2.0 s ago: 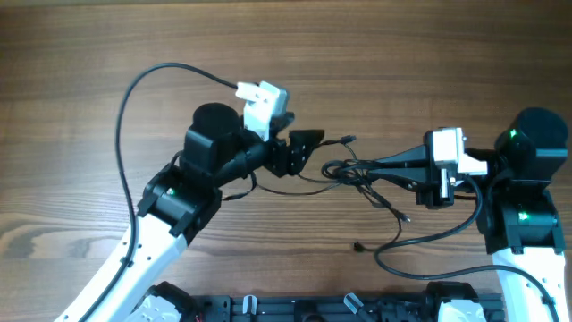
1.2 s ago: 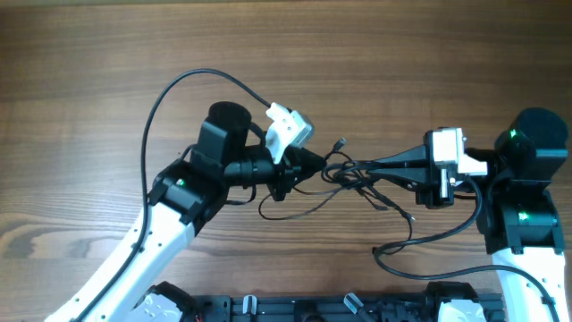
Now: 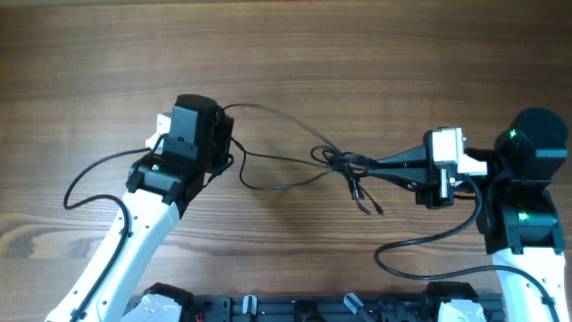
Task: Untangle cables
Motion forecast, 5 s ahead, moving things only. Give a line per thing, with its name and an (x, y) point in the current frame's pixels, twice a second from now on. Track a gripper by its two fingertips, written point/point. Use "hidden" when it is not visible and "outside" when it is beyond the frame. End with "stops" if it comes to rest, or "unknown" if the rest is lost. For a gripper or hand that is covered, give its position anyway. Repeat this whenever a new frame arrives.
tangled black cable bundle: (317, 161) (341, 175) (359, 192) (361, 192) (361, 190) (357, 186) (356, 187) (357, 184) stops
robot's left gripper: (222, 140)/(226, 116) (264, 120)/(298, 132) (328, 130)/(347, 175) (345, 150)/(362, 198) (354, 138)/(367, 171) (338, 113)/(338, 113) (278, 103)/(316, 101) (265, 92)/(308, 98) (315, 125)/(343, 163) (329, 142)/(335, 151) (279, 119)/(311, 119)
robot's right gripper: (367, 168)/(367, 166) (367, 167)/(367, 165) (375, 161)/(375, 160) (377, 161)/(377, 160) (380, 163)/(380, 163) (381, 163)/(381, 162) (380, 156)/(380, 155) (377, 154)/(377, 153) (375, 147)/(375, 147) stops

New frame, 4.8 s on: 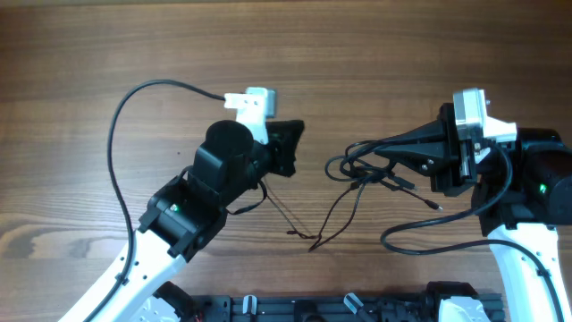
tangled black cable bundle: (357, 181) (357, 179) (359, 179) (357, 179) (356, 174) (357, 164) (360, 160) (362, 161) (362, 159) (360, 149) (358, 136)
robot's left gripper: (301, 123)/(302, 123) (282, 119)/(323, 142) (319, 133)/(349, 157) (285, 131)/(313, 123) (311, 121)/(346, 155) (308, 115)/(339, 162) (326, 119)/(347, 175) (363, 127)/(374, 177) (374, 150)/(374, 151) (335, 103)/(335, 103) (360, 115)/(360, 115)
robot's right gripper: (376, 147)/(376, 147) (376, 147)/(376, 147) (376, 147)/(376, 147) (375, 147)/(375, 146) (377, 139)/(377, 138) (384, 118)/(384, 117) (384, 117)/(384, 117) (383, 119)/(383, 118) (384, 119)/(384, 118) (399, 120)/(405, 73) (397, 129)/(401, 81)

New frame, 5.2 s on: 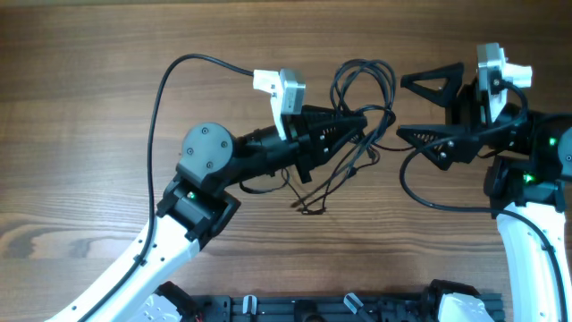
tangled black cable bundle: (357, 131) (345, 120) (333, 112) (345, 121) (345, 120) (360, 135) (365, 137) (342, 126) (319, 117) (294, 107) (276, 110)
robot's left gripper: (364, 118)/(364, 118) (342, 87)/(342, 88) (342, 93)/(343, 93) (355, 103)/(356, 104) (357, 103)/(357, 103) (371, 125)/(371, 125) (371, 143)/(371, 143) (327, 132)/(327, 132) (295, 123)/(295, 123) (256, 117)/(256, 117) (237, 109)/(237, 109)
robot's right gripper: (397, 128)/(401, 81) (412, 59)/(431, 53) (376, 99)/(418, 60) (374, 103)/(415, 62) (373, 104)/(413, 61) (374, 94)/(417, 55) (395, 69)/(450, 39) (462, 37)/(535, 33) (518, 26)/outside (533, 29)/outside (546, 43)/outside

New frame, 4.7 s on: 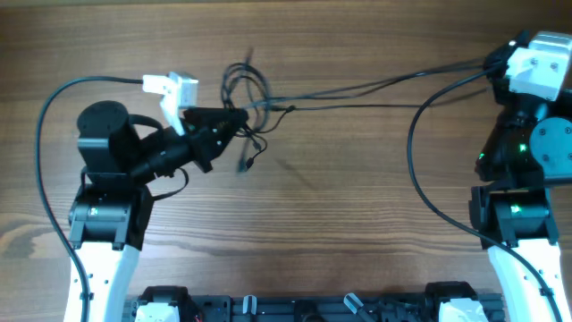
tangled black cable bundle: (284, 104) (270, 114) (273, 132) (332, 170) (366, 176) (346, 152) (341, 149) (347, 153) (363, 165) (361, 163) (369, 136)
robot's left gripper: (243, 111)/(243, 112) (245, 114)/(245, 114) (260, 126)/(260, 126) (321, 174)/(321, 175) (349, 202)/(349, 202) (332, 145)/(333, 146) (331, 148)/(331, 149) (336, 155)/(336, 155) (352, 158)/(352, 165) (341, 128)/(339, 176) (335, 119)/(344, 143)
robot's right gripper: (536, 31)/outside (476, 73)/(545, 62) (368, 117)/(407, 74) (360, 144)/(378, 91) (397, 64)/(446, 46) (381, 102)/(424, 80) (373, 124)/(400, 83) (365, 166)/(367, 115) (368, 142)/(368, 141) (368, 143)/(368, 142) (379, 105)/(380, 104)

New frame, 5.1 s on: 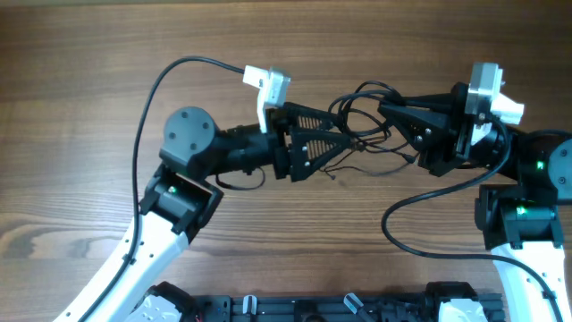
tangled black cable bundle: (370, 131) (371, 130) (375, 120) (380, 106) (366, 112) (350, 120) (346, 128) (348, 136) (350, 145) (315, 128) (312, 139)
robot's left gripper: (339, 119)/(350, 140) (328, 114)/(344, 112) (331, 117)/(345, 108) (355, 118)/(362, 106) (360, 111)/(366, 100) (348, 103)/(348, 103) (343, 111)/(343, 111) (343, 115)/(343, 115) (356, 127)/(356, 127) (275, 117)/(275, 117) (305, 111)/(305, 111)
robot's right gripper: (380, 104)/(380, 103) (381, 106)/(381, 105) (401, 66)/(401, 66) (396, 71)/(396, 71) (375, 92)/(376, 91) (358, 111)/(389, 65) (358, 147)/(384, 96) (368, 134)/(376, 109) (370, 125)/(370, 125) (420, 73)/(421, 73) (398, 112)/(426, 88)

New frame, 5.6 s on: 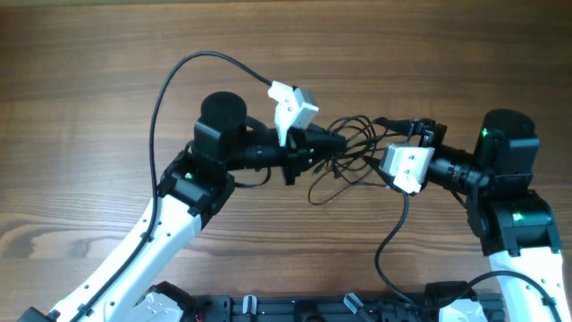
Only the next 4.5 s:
tangled black cable bundle: (350, 153) (352, 151) (352, 139) (350, 137) (346, 147) (353, 156) (346, 148) (328, 140) (326, 155) (324, 175)
robot's left gripper: (346, 143)/(346, 143) (352, 138)/(352, 138) (307, 120)/(307, 120) (322, 117)/(322, 117) (338, 129)/(338, 129) (347, 141)/(347, 142) (327, 120)/(327, 120) (264, 113)/(264, 113) (295, 81)/(307, 91) (245, 100)/(289, 109)
robot's right gripper: (364, 154)/(373, 122) (372, 134)/(372, 134) (433, 80)/(433, 80) (433, 100)/(477, 86) (379, 153)/(407, 106) (377, 135)/(378, 132) (379, 110)/(379, 110) (423, 90)/(442, 84) (401, 115)/(454, 103) (380, 144)/(424, 130)

